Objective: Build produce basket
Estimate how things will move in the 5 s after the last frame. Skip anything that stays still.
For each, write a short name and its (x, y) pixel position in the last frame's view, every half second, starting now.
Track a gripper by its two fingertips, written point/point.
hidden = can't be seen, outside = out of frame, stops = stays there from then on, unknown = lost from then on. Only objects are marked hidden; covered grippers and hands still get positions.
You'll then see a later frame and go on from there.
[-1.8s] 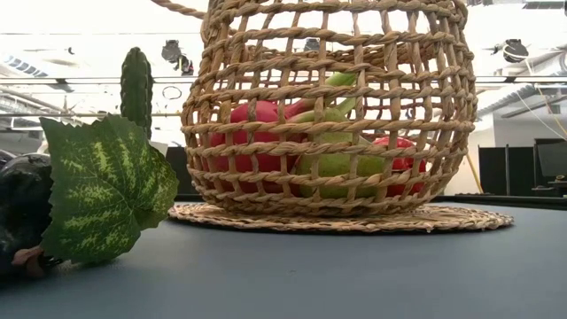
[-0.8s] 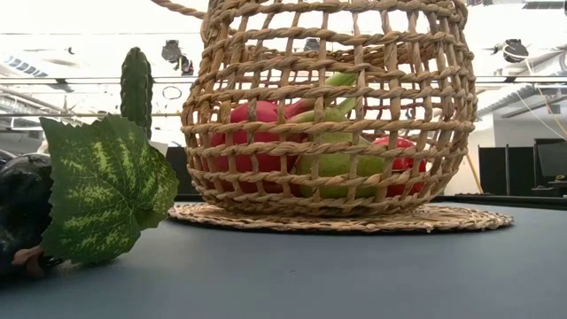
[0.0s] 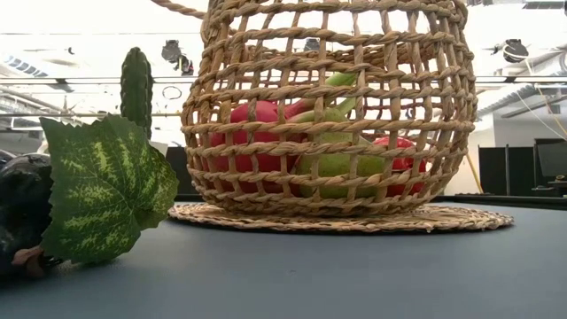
green lime: hidden hidden hidden hidden (309, 2) (305, 17) (291, 101) (285, 127) stops
robot's left gripper: outside outside outside outside outside outside outside outside outside outside (151, 21)/(153, 22)
robot's right gripper: outside outside outside outside outside (293, 28)/(292, 42) (288, 21)/(289, 39) outside outside outside outside

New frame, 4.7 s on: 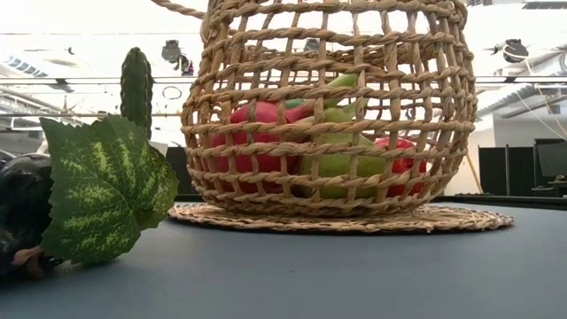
robot's left gripper: outside (136, 46)/(138, 49) (99, 120)/(90, 126) (95, 145)/(75, 159) (96, 150)/(75, 166) (99, 155)/(80, 173) (101, 162)/(81, 185) (106, 170)/(85, 193) (114, 175)/(96, 196) (103, 186)/(87, 206) (107, 173)/(95, 191)

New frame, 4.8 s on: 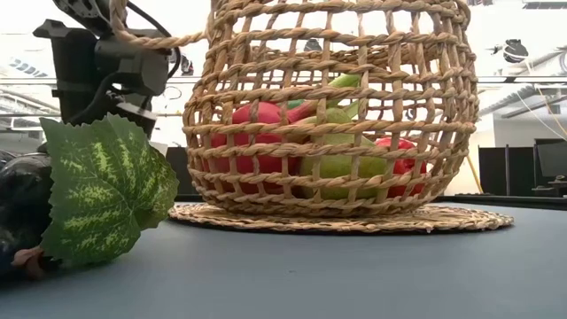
green lime: hidden hidden (128, 76) (162, 29) hidden hidden hidden hidden hidden hidden hidden
robot's left gripper: (103, 185)/(92, 203) (109, 145)/(98, 159) (131, 93)/(126, 103) (170, 37)/(173, 35) outside outside outside outside outside outside outside

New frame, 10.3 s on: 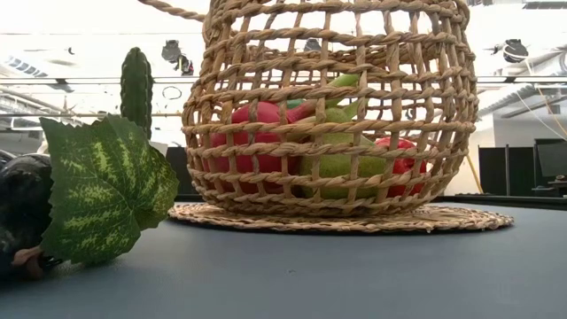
green lime: hidden hidden hidden hidden (375, 41) (380, 62) (406, 142) (403, 146) stops
robot's left gripper: outside outside outside (365, 39)/(384, 17) (374, 57)/(392, 36) (374, 56)/(393, 35) (372, 57)/(396, 30) outside outside outside outside

